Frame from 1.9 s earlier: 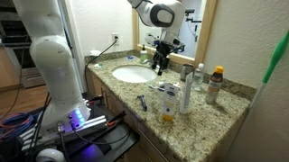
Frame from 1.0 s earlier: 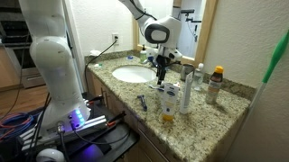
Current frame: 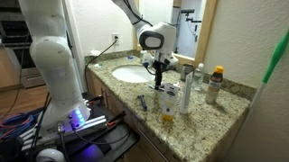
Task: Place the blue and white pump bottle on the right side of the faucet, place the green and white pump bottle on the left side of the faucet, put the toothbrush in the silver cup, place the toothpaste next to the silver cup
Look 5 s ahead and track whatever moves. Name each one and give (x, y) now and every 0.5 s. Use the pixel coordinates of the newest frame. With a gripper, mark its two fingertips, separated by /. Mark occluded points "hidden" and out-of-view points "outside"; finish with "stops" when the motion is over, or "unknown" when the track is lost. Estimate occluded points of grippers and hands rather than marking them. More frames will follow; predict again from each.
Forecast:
blue and white toothbrush: (162, 90) (162, 90) (161, 90) (160, 90) (151, 80) (147, 71) (148, 59) (153, 37) (160, 34) (176, 35) (184, 45)
gripper: (157, 89)/(156, 82) (157, 94)/(156, 86) (158, 93)/(157, 88) (158, 92)/(158, 90) (147, 81)/(147, 80) (144, 72)/(144, 71) (144, 64)/(144, 62) (151, 32)/(151, 31) (156, 32)/(157, 31) (172, 32)/(173, 32) (183, 44)/(184, 43)

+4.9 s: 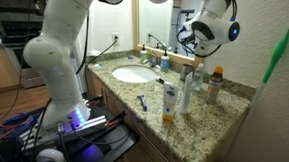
blue and white toothbrush: (184, 44) (185, 52) (186, 61) (186, 63) (186, 66) stops
gripper: (181, 42)/(183, 41) (185, 48)/(186, 47) (184, 54)/(185, 53) (183, 57)/(185, 56) (181, 53)/(189, 48) (171, 41)/(179, 36) (156, 46)/(163, 43) (157, 63)/(165, 60) (153, 71)/(161, 67) (157, 78)/(164, 74) (158, 83)/(163, 79)

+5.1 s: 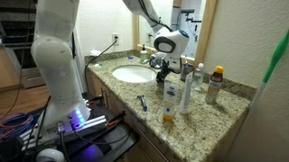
small black and white toothpaste tube: (165, 82) (164, 80) (165, 75) (169, 70) (171, 68) (172, 70) (173, 73) stops
gripper: (158, 83)/(163, 79) (160, 82)/(162, 80) (159, 76)/(160, 73) (164, 73)/(164, 71) (167, 70)/(167, 68) (168, 72)/(168, 70) (169, 74)/(169, 72) (171, 73)/(171, 68) (167, 71)/(167, 67) (159, 66)/(157, 63) (155, 62)/(154, 58)

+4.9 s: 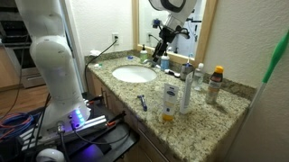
white lotion tube with yellow cap: (169, 102) (169, 102) (169, 102) (169, 102) (169, 102) (169, 102) (169, 102) (169, 103) (168, 97) (159, 63) (168, 38)
gripper: (155, 62)/(154, 58) (160, 64)/(161, 61) (160, 62)/(164, 58) (165, 69)/(170, 63) (164, 87)/(169, 79) (166, 90)/(172, 83) (169, 95)/(174, 90) (171, 94)/(173, 93) (172, 90)/(172, 90) (162, 53)/(163, 53) (168, 34)/(168, 34)

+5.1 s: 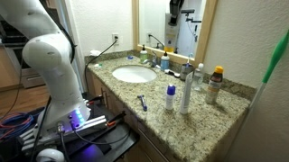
white lotion tube with yellow cap: (171, 32) (193, 26) (208, 40) (218, 52) (213, 68) (213, 76) (214, 79) stops
gripper: (174, 23)/(175, 23) (195, 10)/(196, 10) (213, 32)/(213, 32) (220, 43)/(220, 43) (216, 62)/(216, 62) (216, 72)/(216, 72) (216, 74)/(217, 74) (217, 60)/(225, 57) (204, 26)/(214, 21) (195, 19)/(204, 15) (166, 22)/(171, 20)

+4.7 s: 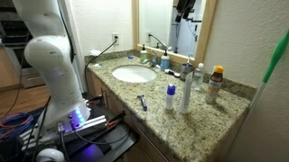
gripper: (179, 22)/(185, 20) (168, 23)/(172, 20) (151, 25)/(152, 24) (154, 26)/(154, 26) (152, 33)/(148, 33) (154, 38)/(150, 37) (152, 42)/(148, 41) (154, 47)/(149, 45) (156, 50)/(152, 47) (156, 51)/(152, 49) (155, 53)/(151, 51)

